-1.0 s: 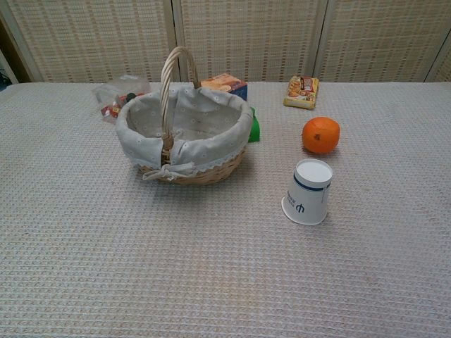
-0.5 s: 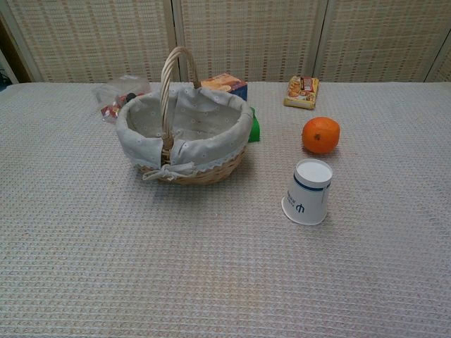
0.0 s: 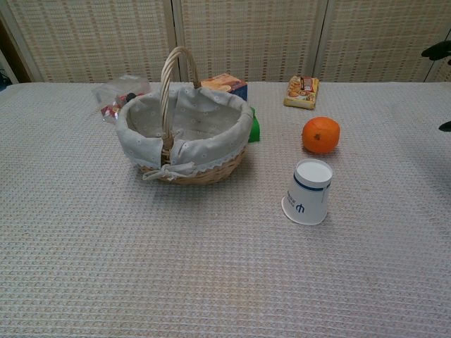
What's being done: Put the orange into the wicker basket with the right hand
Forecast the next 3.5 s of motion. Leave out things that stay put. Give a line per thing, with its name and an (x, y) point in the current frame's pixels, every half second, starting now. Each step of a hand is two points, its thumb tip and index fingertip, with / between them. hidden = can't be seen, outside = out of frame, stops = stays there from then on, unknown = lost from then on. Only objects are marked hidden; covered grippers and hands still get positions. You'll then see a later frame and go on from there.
orange: (321, 135) (321, 135) (319, 135) (300, 119) (252, 82) (215, 108) (195, 150) (187, 151)
right robot hand: (440, 128)/(423, 54) (351, 126)/(345, 73) (305, 150)/(303, 103) (276, 128)/(282, 82) (223, 89)/(230, 46) (191, 109)/(193, 66) (206, 105)/(204, 39) (251, 84)/(236, 6)

